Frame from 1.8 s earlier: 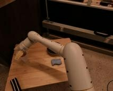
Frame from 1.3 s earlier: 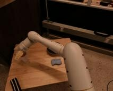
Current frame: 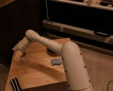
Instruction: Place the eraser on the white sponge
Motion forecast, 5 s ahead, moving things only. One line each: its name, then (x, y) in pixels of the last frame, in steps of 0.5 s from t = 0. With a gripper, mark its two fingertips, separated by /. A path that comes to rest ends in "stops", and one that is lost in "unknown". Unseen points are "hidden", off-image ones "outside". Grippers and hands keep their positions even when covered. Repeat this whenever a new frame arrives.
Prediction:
robot's right gripper: (13, 52)/(15, 62) (13, 52)/(15, 62) (12, 53)/(16, 66) (16, 54)/(12, 70) (25, 56)/(14, 71) (36, 60)/(23, 74) (37, 61)/(24, 74) (33, 57)/(18, 67) (35, 62)/(19, 70) (27, 68)/(9, 78) (16, 72)/outside

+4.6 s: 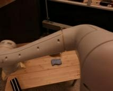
black eraser with white stripes: (16, 86) (16, 86) (16, 86) (16, 86) (16, 86) (16, 86) (16, 86) (16, 86) (16, 86) (17, 86) (18, 85)
robot's right gripper: (23, 69)/(5, 81) (16, 73)/outside (17, 75)/(1, 88) (14, 79)/outside (14, 80)/outside (14, 81)/outside (16, 80)/outside (17, 80)/outside (17, 82)/(7, 90) (13, 85)/(11, 86) (13, 85)/(12, 86)

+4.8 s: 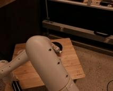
black eraser with white stripes: (17, 86) (21, 82) (30, 70) (34, 65) (36, 63) (38, 62) (48, 57) (57, 54) (56, 55) (57, 56) (58, 58)
robot's right gripper: (13, 85)/(12, 86) (16, 80)/(15, 81) (25, 67)/(25, 67) (32, 60)/(31, 60) (32, 60)/(31, 60) (34, 59)/(33, 59) (43, 52)/(43, 52) (52, 51)/(52, 51) (51, 51)/(50, 52) (48, 53)/(47, 54) (53, 56)/(52, 57)

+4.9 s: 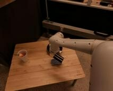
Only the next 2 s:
black eraser with white stripes: (58, 58) (58, 59) (58, 60) stops
robot's right gripper: (52, 56)/(52, 56) (52, 58)/(52, 58) (52, 58)/(52, 59) (53, 58)/(52, 61) (54, 55)/(50, 63)

